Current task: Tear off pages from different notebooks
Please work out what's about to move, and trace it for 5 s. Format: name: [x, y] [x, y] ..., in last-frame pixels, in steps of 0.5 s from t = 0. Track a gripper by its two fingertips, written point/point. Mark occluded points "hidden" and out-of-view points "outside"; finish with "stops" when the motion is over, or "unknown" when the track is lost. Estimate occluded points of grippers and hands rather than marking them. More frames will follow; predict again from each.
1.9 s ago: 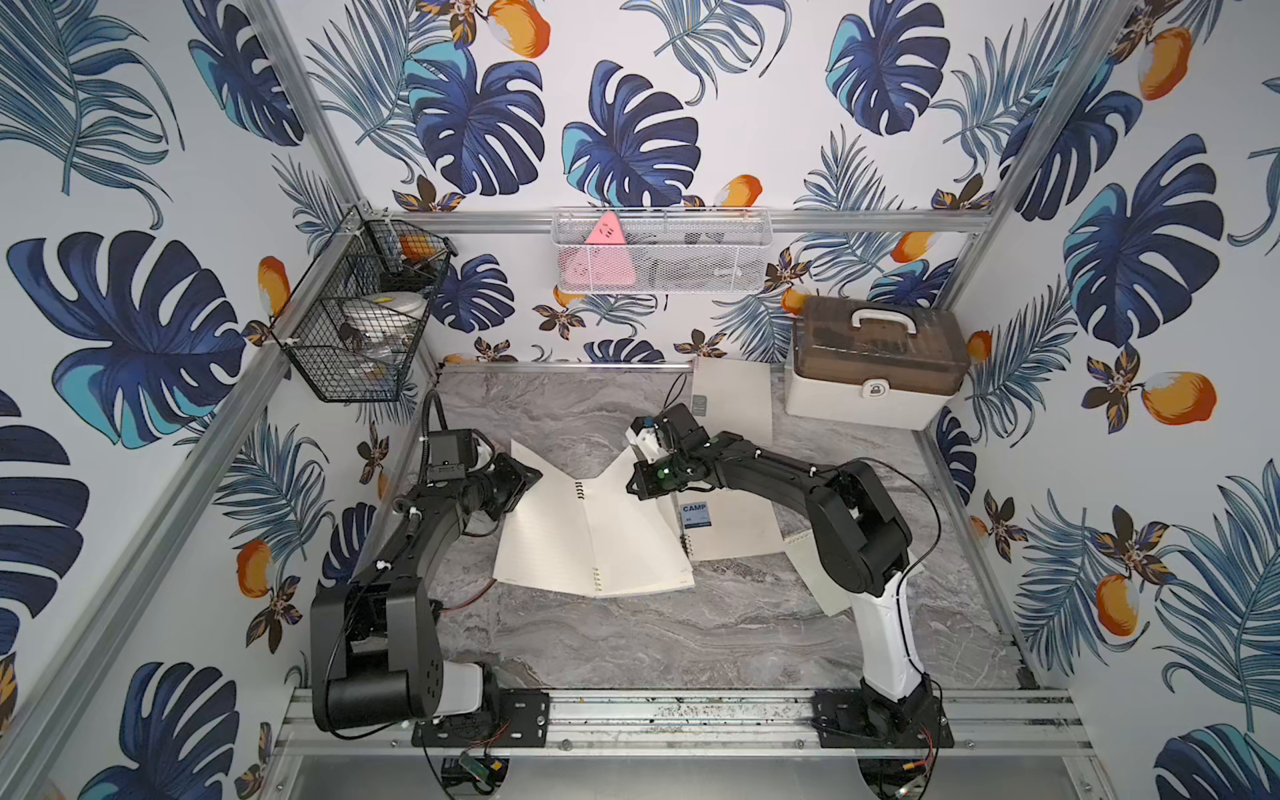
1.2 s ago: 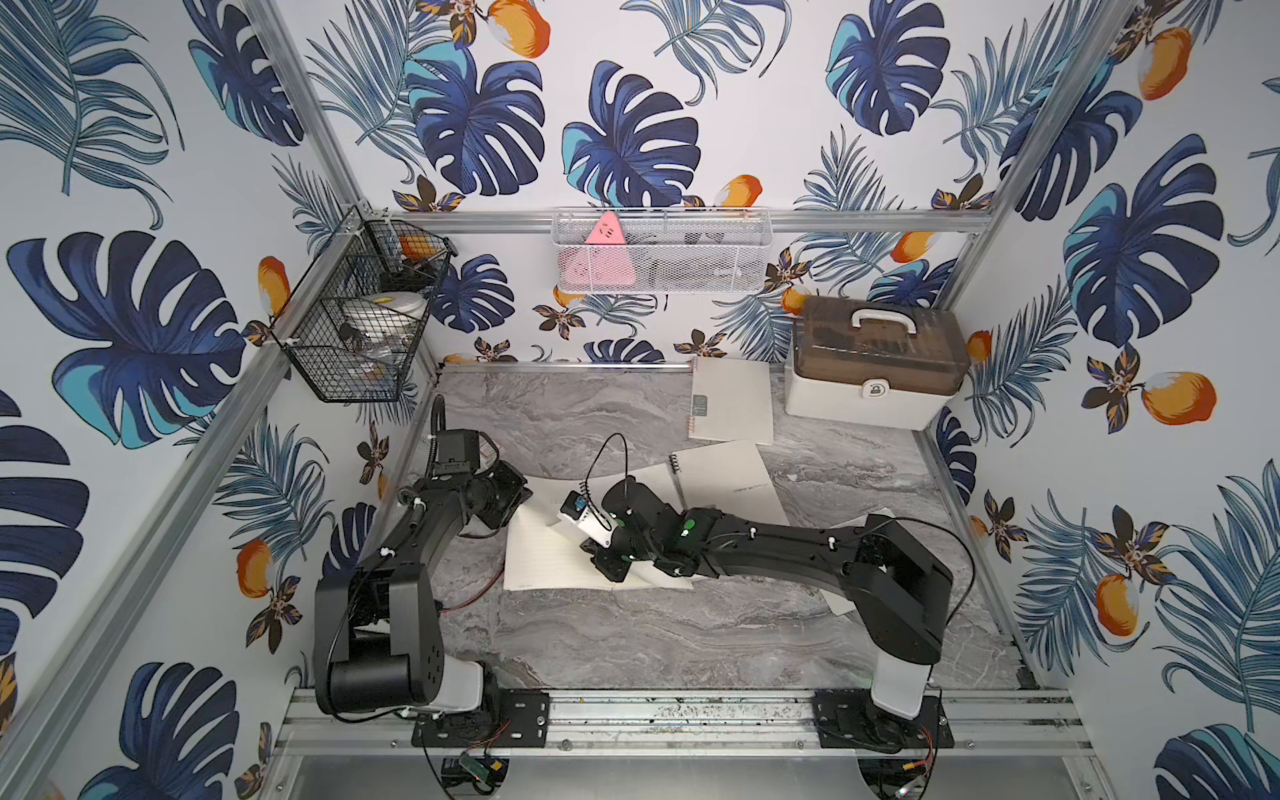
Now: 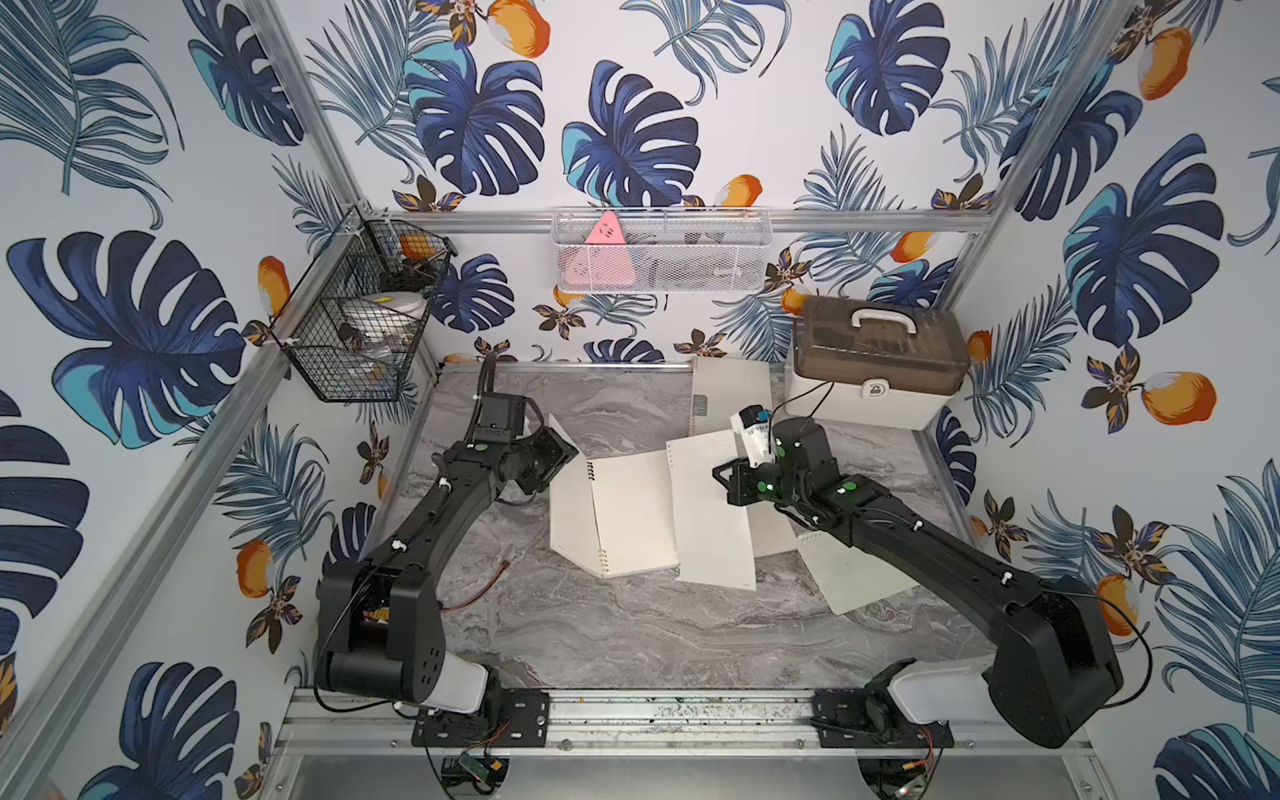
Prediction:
cream spiral notebook with blue label: [612, 512] [644, 512] [644, 512] [644, 512] [644, 512] [644, 512] [644, 512] [627, 500] [611, 484] [594, 457] [584, 440]
white notebook page: [712, 508] [760, 506] [704, 464] [697, 462] [679, 457] [573, 444] [520, 438] [518, 445] [520, 458] [543, 497] [536, 496]
cream spiral notebook with blue label: [732, 502] [736, 502] [736, 502] [736, 502] [736, 502] [736, 502] [736, 502] [727, 501] [715, 500] [692, 501] [681, 499]
robot's left gripper: [563, 469]/[579, 450] [620, 478]/[659, 453] [643, 465]/[675, 457] [661, 448]/[670, 449] [645, 443]/[646, 443] [541, 440]/[542, 439] [510, 428]/[512, 427] [512, 439]/[513, 438] [510, 443]/[511, 441] [520, 469]/[521, 468] [511, 500]/[512, 499]
robot's right gripper: [716, 472]/[716, 472] [766, 468]/[766, 468] [710, 445]/[710, 445] [701, 440]/[701, 440] [699, 443]/[701, 443] [653, 570]/[673, 545] [678, 586]/[708, 550] [660, 563]/[685, 538] [635, 539]/[658, 519] [624, 512]/[648, 494] [671, 517]/[698, 501]

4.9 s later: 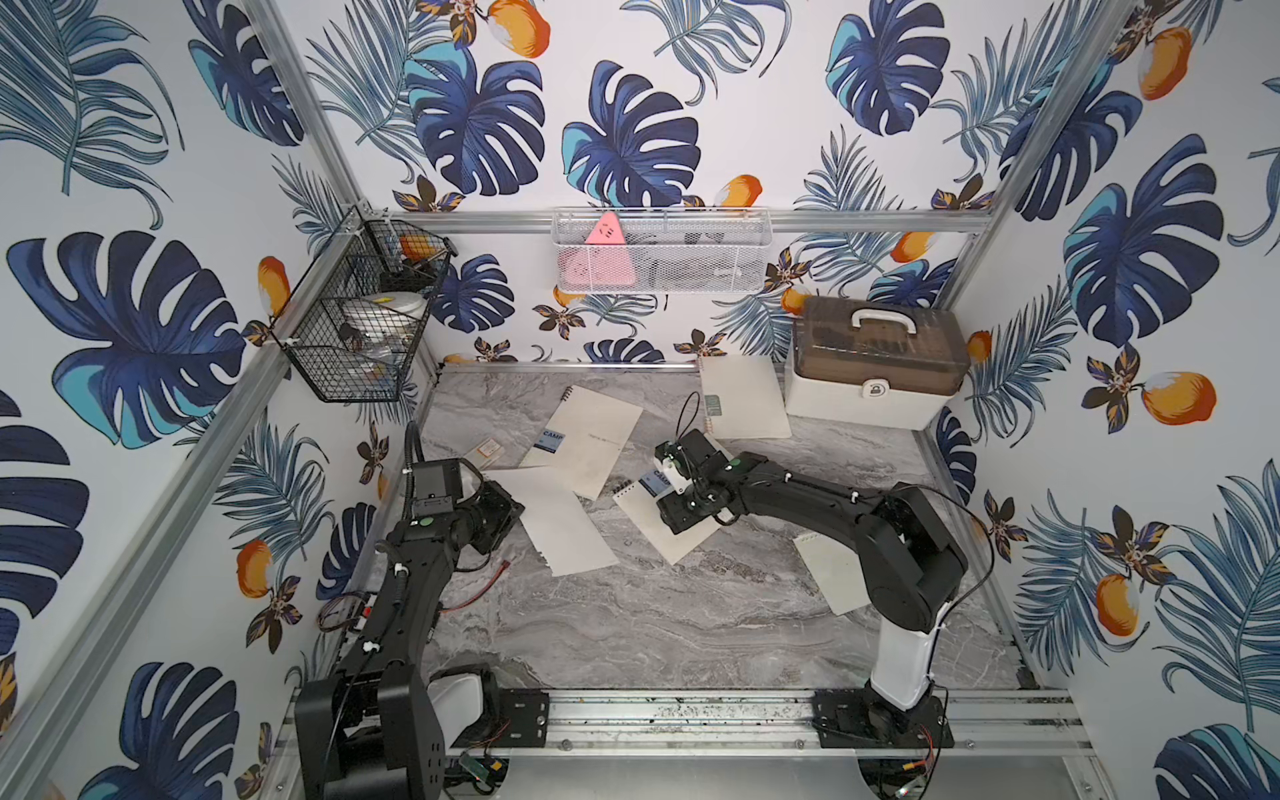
cream spiral notebook with blue label: [584, 440] [584, 440] [584, 440] [584, 440] [586, 438] [589, 420] [592, 406] stops
white notebook page: [554, 518] [492, 450] [479, 482] stops
robot's left gripper: [521, 508]/[522, 507] [454, 453]/[455, 452] [409, 493]/[428, 472] [501, 460]/[541, 432] [573, 492]/[615, 474] [575, 479]/[610, 465] [576, 454]/[615, 436] [619, 480]/[659, 470] [632, 504]/[668, 495] [625, 547]/[660, 532] [629, 534]/[666, 520]
robot's right gripper: [664, 518]/[691, 502] [675, 513]/[703, 499] [674, 513]/[702, 500] [676, 514]/[705, 501] [685, 511]/[715, 498] [691, 513]/[721, 502] [697, 514]/[727, 503] [729, 515]/[755, 521] [722, 503]/[736, 510] [711, 497]/[724, 502] [721, 516]/[732, 520]

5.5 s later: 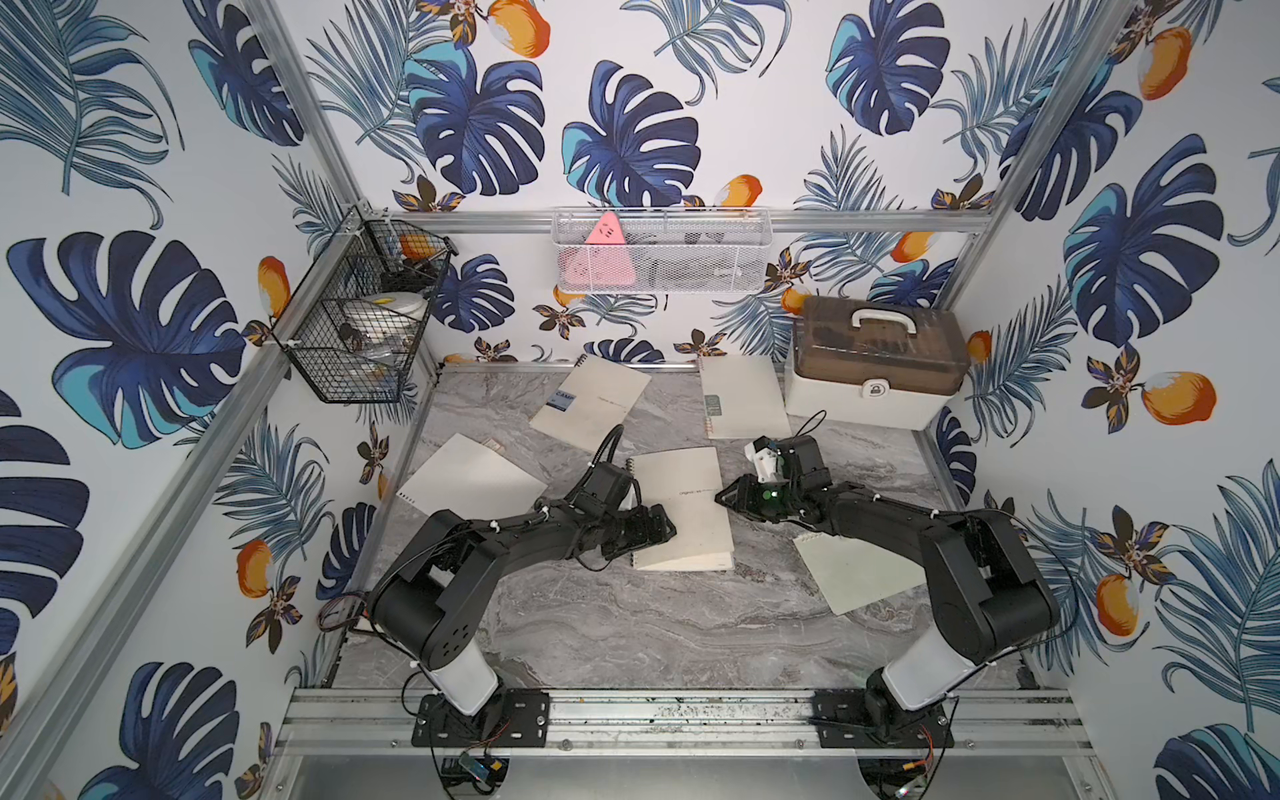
cream spiral notebook with blue label: [680, 508] [682, 500] [678, 498] [668, 505] [660, 510] stops
robot's left gripper: [638, 545]/[676, 532] [642, 549]/[677, 534] [617, 526]/[652, 505] [598, 477]/[621, 448] [583, 487]/[605, 461] [581, 500]/[605, 473] [581, 502]/[606, 476] stops
robot's right gripper: [716, 498]/[724, 502] [694, 492]/[703, 498] [672, 502]/[682, 501] [621, 552]/[635, 540] [707, 484]/[726, 484] [707, 490]/[729, 496] [704, 495]/[715, 496] stops

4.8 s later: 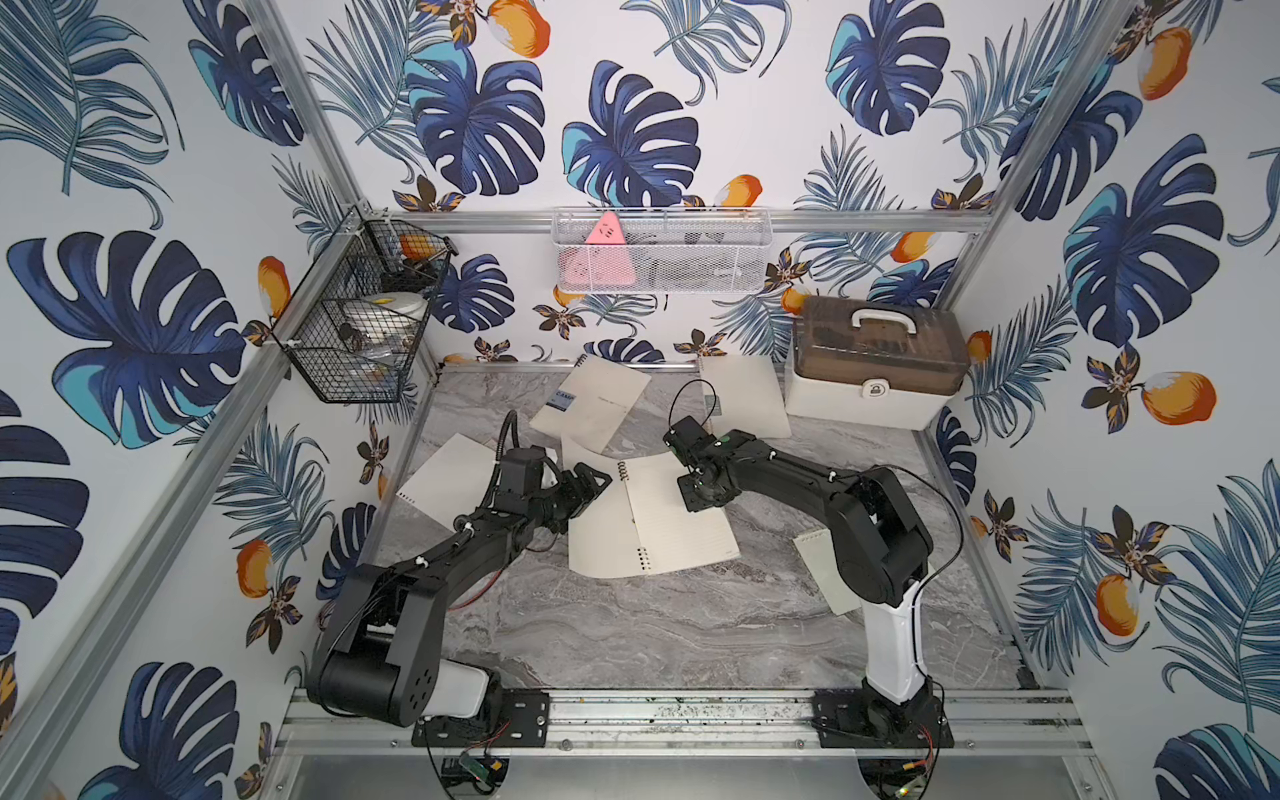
robot's right gripper: [697, 499]/[712, 494] [695, 492]/[713, 486] [696, 489]/[718, 482] [699, 493]/[722, 485] [697, 495]/[720, 487] [694, 490]/[717, 482] [687, 495]/[708, 488] [669, 505]/[685, 503] [703, 496]/[706, 495] [713, 493]/[719, 492] [719, 488]/[737, 484]

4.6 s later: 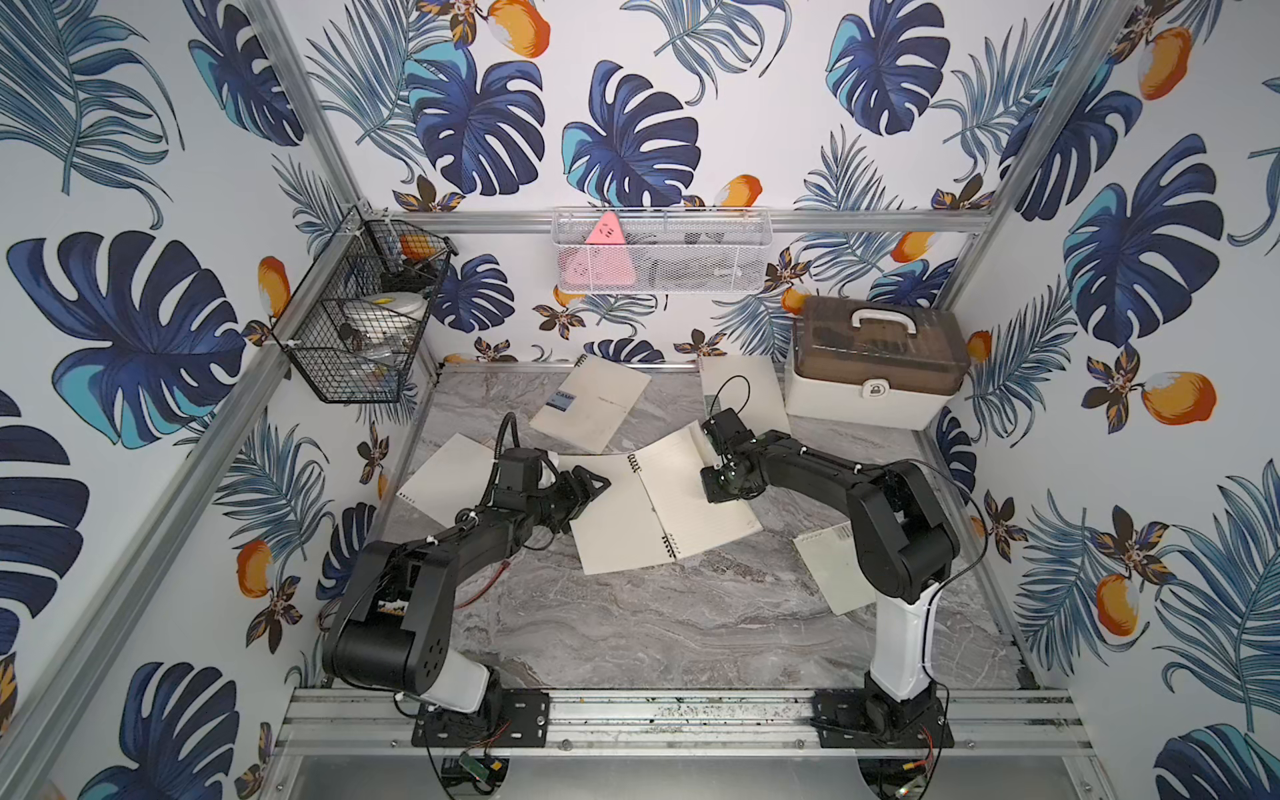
robot's right gripper: [714, 492]/[724, 490] [719, 487]/[740, 482] [718, 492]/[740, 487] [718, 484]/[740, 481] [718, 483]/[740, 480] [712, 482]/[733, 481] [712, 482]/[731, 483] [711, 480]/[723, 483] [713, 485]/[724, 487] [718, 487]/[723, 488] [688, 469]/[702, 473]

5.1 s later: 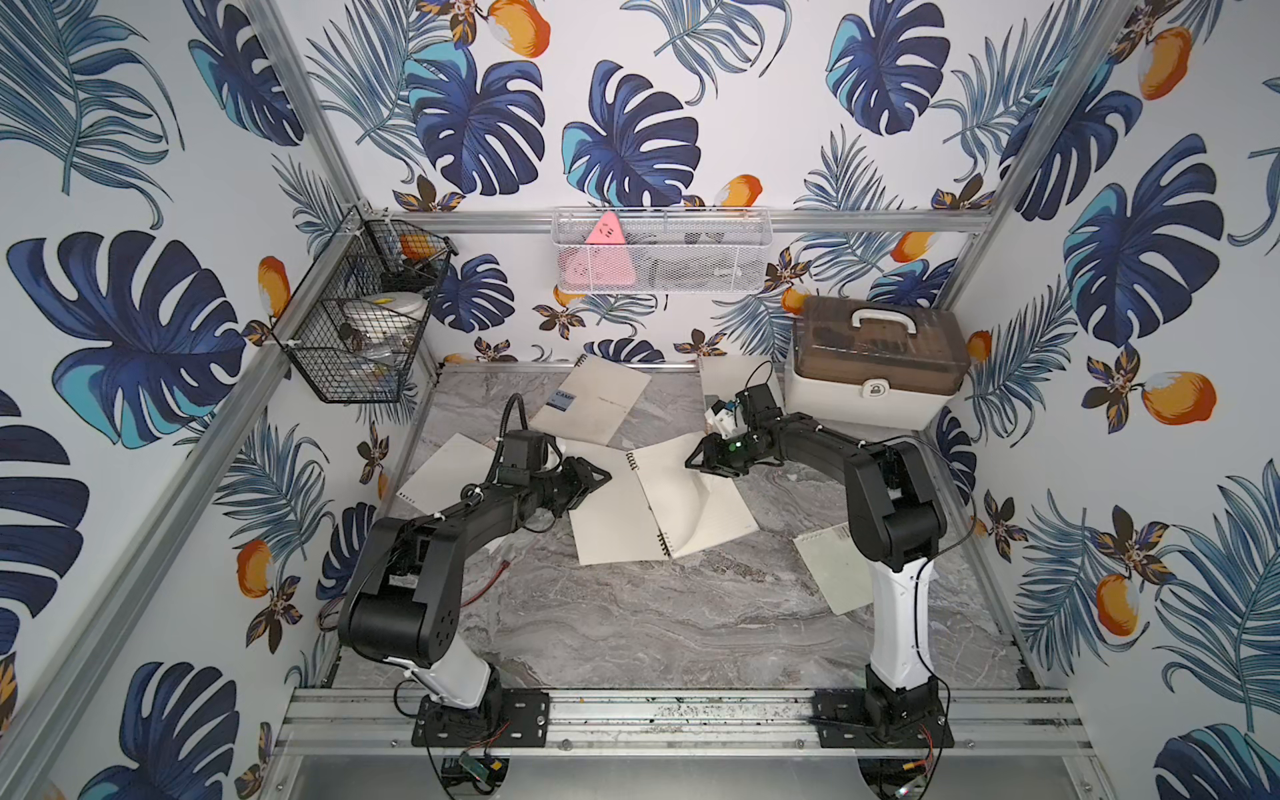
robot's right gripper: [687, 464]/[700, 468] [698, 465]/[712, 469] [718, 473]/[733, 477] [718, 475]/[732, 479] [718, 476]/[732, 479] [717, 477]/[731, 481] [713, 474]/[727, 477] [718, 480]/[732, 483] stops

